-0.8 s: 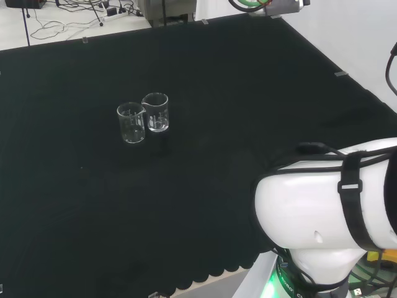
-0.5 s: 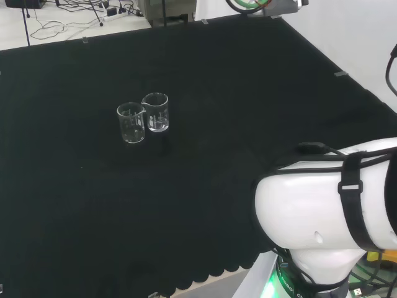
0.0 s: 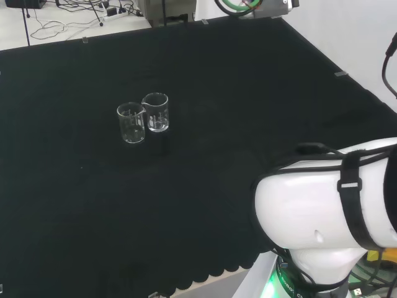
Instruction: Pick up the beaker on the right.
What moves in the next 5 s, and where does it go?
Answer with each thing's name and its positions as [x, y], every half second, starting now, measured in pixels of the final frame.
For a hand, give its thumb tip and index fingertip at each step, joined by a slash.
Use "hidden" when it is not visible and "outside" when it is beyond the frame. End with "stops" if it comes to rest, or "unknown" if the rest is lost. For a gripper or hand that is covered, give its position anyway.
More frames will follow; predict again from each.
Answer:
white and black robot hand: outside outside outside [200, 32]/[210, 8] [194, 59]/[200, 32] [188, 70]/[190, 44] [182, 81]/[180, 56] [178, 90]/[173, 66] [175, 98]/[170, 74] [173, 105]/[167, 82] [170, 110]/[163, 87]

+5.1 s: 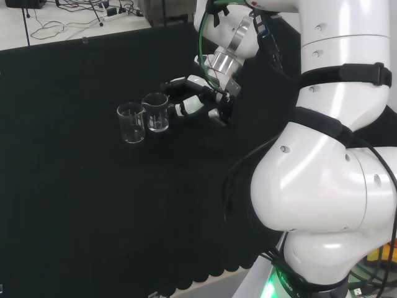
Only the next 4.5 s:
clear glass beaker: [156, 112] [156, 112] [156, 112] [156, 112] [156, 112] [156, 112] [156, 112] [155, 111] [157, 113] [165, 102]
white and black robot hand: [169, 110]/[162, 87] [166, 110]/[159, 85] [163, 112]/[156, 84] [159, 114]/[153, 87] [156, 116]/[152, 88] [155, 117]/[151, 89] [154, 117]/[149, 91] [152, 117]/[147, 94] [152, 117]/[152, 96] [159, 107]/[162, 86]

